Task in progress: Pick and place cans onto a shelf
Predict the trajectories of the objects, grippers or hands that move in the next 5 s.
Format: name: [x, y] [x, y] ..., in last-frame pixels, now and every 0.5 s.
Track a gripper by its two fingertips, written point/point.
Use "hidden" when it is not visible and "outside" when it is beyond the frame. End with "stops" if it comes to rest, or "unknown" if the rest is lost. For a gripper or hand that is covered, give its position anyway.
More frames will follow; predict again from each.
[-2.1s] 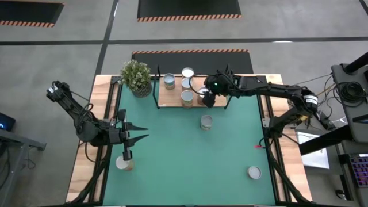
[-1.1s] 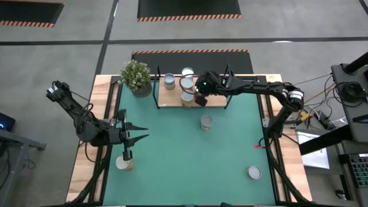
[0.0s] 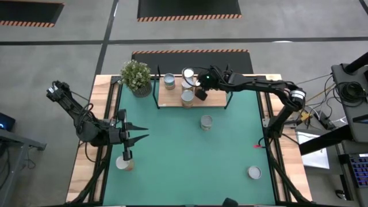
robot's left gripper: [148, 130]/[149, 134] [148, 130]/[149, 134] [148, 130]/[149, 134] [148, 130]/[149, 134] [148, 130]/[149, 134] [148, 129]/[149, 133] [153, 130]/[153, 131] [145, 160]/[145, 160] [127, 165]/[127, 165] [118, 160]/[126, 164] [116, 159]/[128, 165]
robot's right gripper: [200, 81]/[200, 81] [204, 81]/[204, 81] [210, 84]/[210, 84] [209, 84]/[209, 84] [208, 83]/[208, 83] [204, 94]/[204, 94] [201, 119]/[201, 119] [204, 117]/[204, 117] stops

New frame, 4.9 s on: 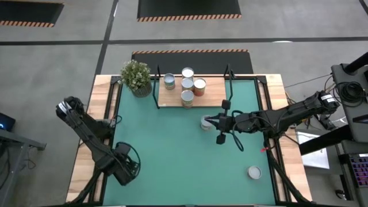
can with beige and red label: hidden hidden hidden hidden hidden [173, 152] hidden [204, 97] [204, 99] stops
robot's left gripper: [116, 160]/[129, 166] [114, 158]/[127, 164] [116, 158]/[127, 163] [117, 157]/[129, 163] [124, 162]/[134, 169] [163, 147]/[167, 160] [189, 112]/[187, 126] [200, 89]/[201, 102] [201, 92]/[202, 104] [205, 93]/[206, 104] [207, 91]/[208, 105]
robot's right gripper: [205, 119]/[205, 119] [205, 119]/[205, 119] [205, 119]/[205, 119] [205, 119]/[205, 119] [205, 119]/[205, 119] [209, 118]/[209, 118] [219, 127]/[219, 127] [222, 130]/[222, 130] stops

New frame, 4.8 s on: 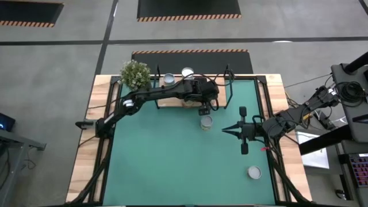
robot's left gripper: [207, 92]/[208, 104] [207, 91]/[208, 104] [204, 92]/[205, 107] [190, 109]/[192, 125] [171, 110]/[176, 126] [155, 101]/[161, 117] stops
robot's right gripper: [222, 130]/[222, 130] [222, 130]/[222, 130] [222, 130]/[222, 130] [220, 122]/[220, 122] [215, 117]/[215, 117] [217, 105]/[217, 105] [210, 105]/[210, 105] [208, 102]/[208, 102] [213, 95]/[213, 95] [212, 94]/[212, 94] [209, 96]/[209, 96]

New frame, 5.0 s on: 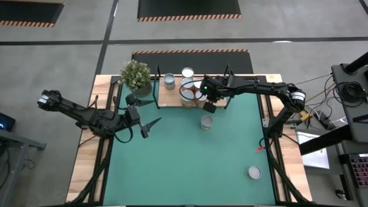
robot's right gripper: [209, 96]/[209, 96] [209, 96]/[209, 96] [208, 95]/[208, 95] [209, 88]/[209, 88] [207, 84]/[207, 84] [206, 84]/[206, 84] [207, 82]/[207, 82] [202, 94]/[202, 94] [202, 118]/[202, 118] [206, 138]/[206, 138] [210, 125]/[210, 125]

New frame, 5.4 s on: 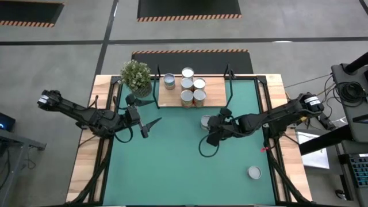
can with green and red label: [206, 122] [206, 122] [206, 123] [205, 123] [198, 122] [185, 119] [172, 113] [165, 122] [165, 127] stops
robot's left gripper: [155, 101]/[161, 117] [155, 101]/[161, 117] [155, 101]/[161, 117] [155, 101]/[161, 117] [155, 101]/[161, 117] [152, 100]/[158, 115] [145, 98]/[151, 114] [145, 99]/[150, 115] [147, 102]/[153, 118] [158, 121]/[163, 133] [158, 123]/[164, 134]
robot's right gripper: [206, 127]/[210, 121] [204, 127]/[210, 116] [204, 126]/[210, 115] [204, 126]/[208, 118] [198, 126]/[201, 119] [182, 121]/[185, 112] [165, 110]/[167, 103] [166, 130]/[166, 125] [172, 135]/[172, 132] [192, 128]/[192, 127] [197, 126]/[197, 124]

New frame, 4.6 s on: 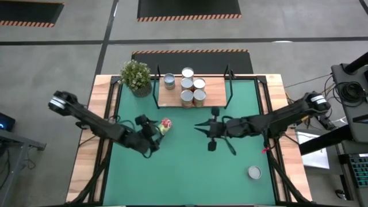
can with green and red label: [164, 126] [163, 128] [163, 130] [162, 131] [152, 131] [148, 131] [148, 131] [148, 133] [148, 137] stops
robot's left gripper: [158, 122]/[164, 135] [157, 123]/[163, 134] [156, 124]/[161, 132] [154, 131]/[159, 140] [146, 130]/[151, 138] [143, 134]/[148, 142] [143, 133]/[149, 142] [151, 128]/[153, 141] [150, 130]/[153, 143] stops

